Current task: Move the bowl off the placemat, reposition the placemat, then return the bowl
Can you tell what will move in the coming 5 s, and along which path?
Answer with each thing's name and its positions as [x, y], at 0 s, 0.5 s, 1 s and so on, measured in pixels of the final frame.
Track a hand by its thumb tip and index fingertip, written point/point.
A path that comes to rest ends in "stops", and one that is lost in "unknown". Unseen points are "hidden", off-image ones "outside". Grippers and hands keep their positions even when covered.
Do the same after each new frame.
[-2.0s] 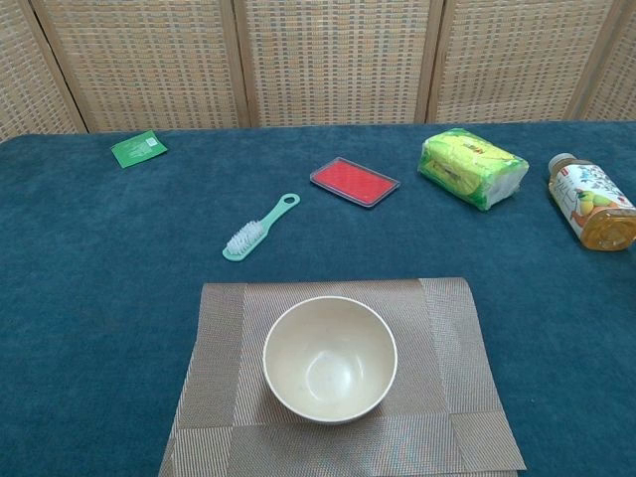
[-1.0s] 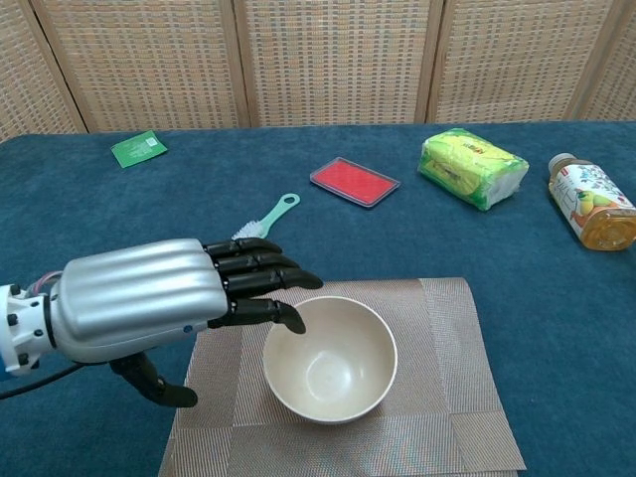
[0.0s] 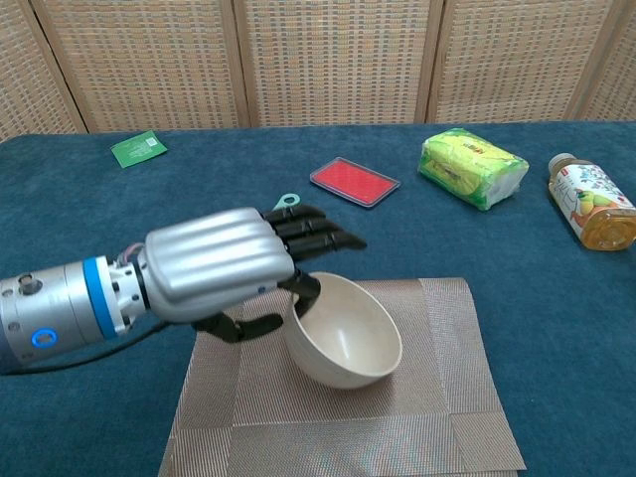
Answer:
cream bowl: [342, 331] [240, 175] [88, 141] [81, 179] [79, 196] stops
brown woven placemat: [340, 380] [340, 380] [340, 380] [340, 380] [340, 380] [340, 380] [340, 380] [340, 380] [340, 380] [349, 376] [355, 373]
left robot hand: [280, 320]/[299, 314] [190, 178]/[205, 156] [53, 147]/[58, 122] [55, 183]/[60, 145] [82, 208]/[109, 116] [119, 325]/[175, 263] [129, 424]/[187, 381] [145, 475]/[204, 443] [167, 475]/[222, 446] [197, 466]/[234, 449] [208, 454]/[235, 448]

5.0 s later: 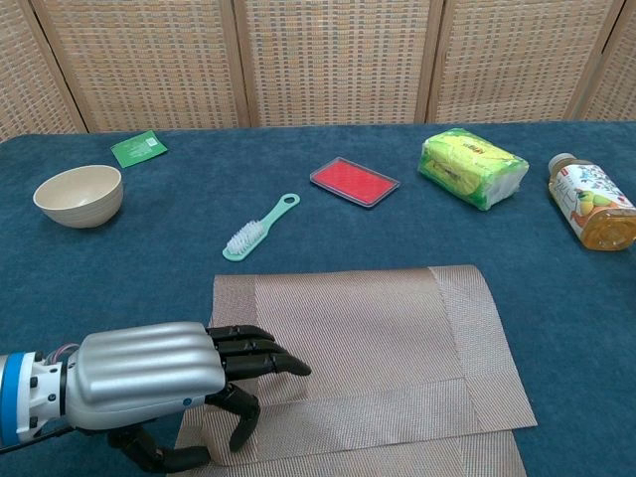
brown woven placemat: [355, 373] [359, 369] [363, 361] [362, 303] [341, 287] [336, 300] [336, 300] [336, 300] [336, 299] [335, 294] [329, 286]
left robot hand: [208, 454]/[235, 448] [217, 437]/[224, 436] [253, 355]/[259, 352] [272, 164]/[277, 157] [237, 110]/[239, 88] [196, 113]/[195, 31] [81, 78]/[84, 0] outside outside outside outside
right robot hand: outside outside outside outside outside outside [630, 266]/[587, 182] [585, 405]/[462, 320] [502, 432]/[384, 366] [484, 407]/[376, 346] [451, 361]/[382, 332]

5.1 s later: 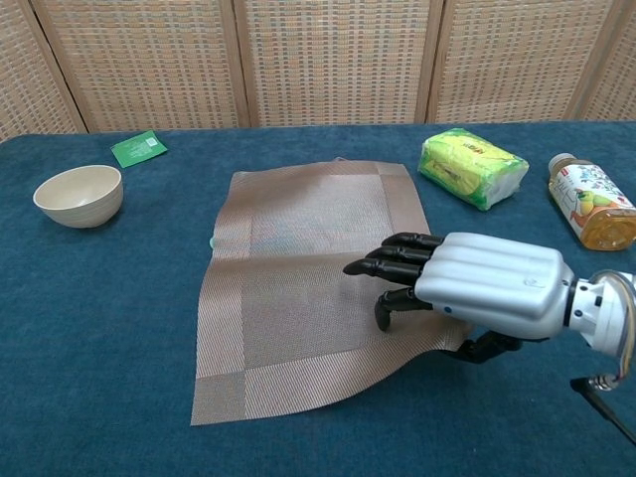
brown woven placemat: [328, 284] [336, 313] [462, 340] [500, 281] [509, 288] [509, 288] [509, 288] [509, 288] [509, 288] [514, 288] [520, 288]
left robot hand: outside outside outside outside outside [90, 241]/[165, 143] [207, 309]/[315, 226] [283, 349]/[398, 291] [322, 371]/[433, 324] [352, 367]/[450, 333] [381, 354]/[438, 343]
right robot hand: [444, 351]/[384, 329] [423, 332]/[409, 342] [588, 317]/[564, 314] [591, 175]/[568, 173] [634, 129]/[575, 54] outside outside outside outside outside outside

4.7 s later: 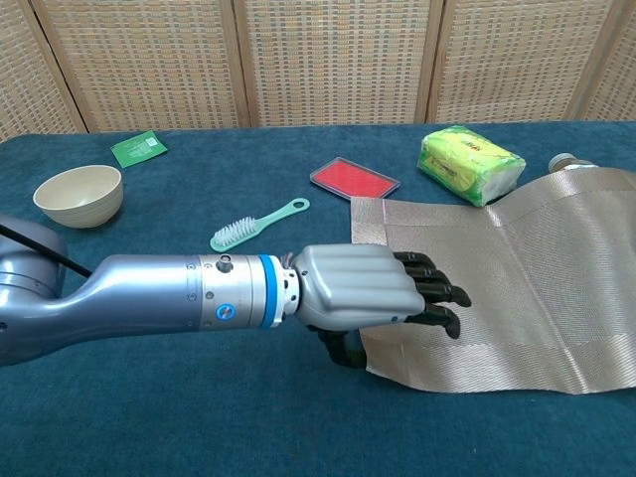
cream bowl: [79, 196] [79, 196] [79, 196] [79, 196] [79, 196] [79, 196] [79, 196] [79, 196] [79, 196] [81, 196] [122, 179]
brown woven placemat: [519, 288] [520, 288] [505, 300] [455, 327] [392, 352] [339, 369] [325, 370] stops
left robot hand: [368, 361]/[454, 336] [390, 349]/[428, 348] [393, 322]/[411, 332] [315, 289]/[330, 301] [221, 330]/[236, 342] [160, 407]/[177, 418] [68, 475]/[199, 426] [84, 250]/[181, 124] [66, 232]/[118, 155] [73, 224]/[90, 182] [103, 201]/[112, 173]

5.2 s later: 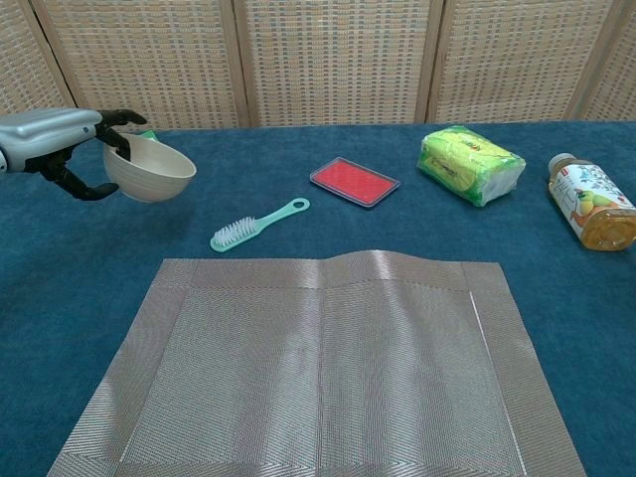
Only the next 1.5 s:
cream bowl: [148, 168] [268, 224] [341, 320] [329, 337]
left robot hand: [116, 186]/[127, 160] [217, 247]/[232, 227] [279, 339]/[297, 325] [270, 355]/[289, 340]

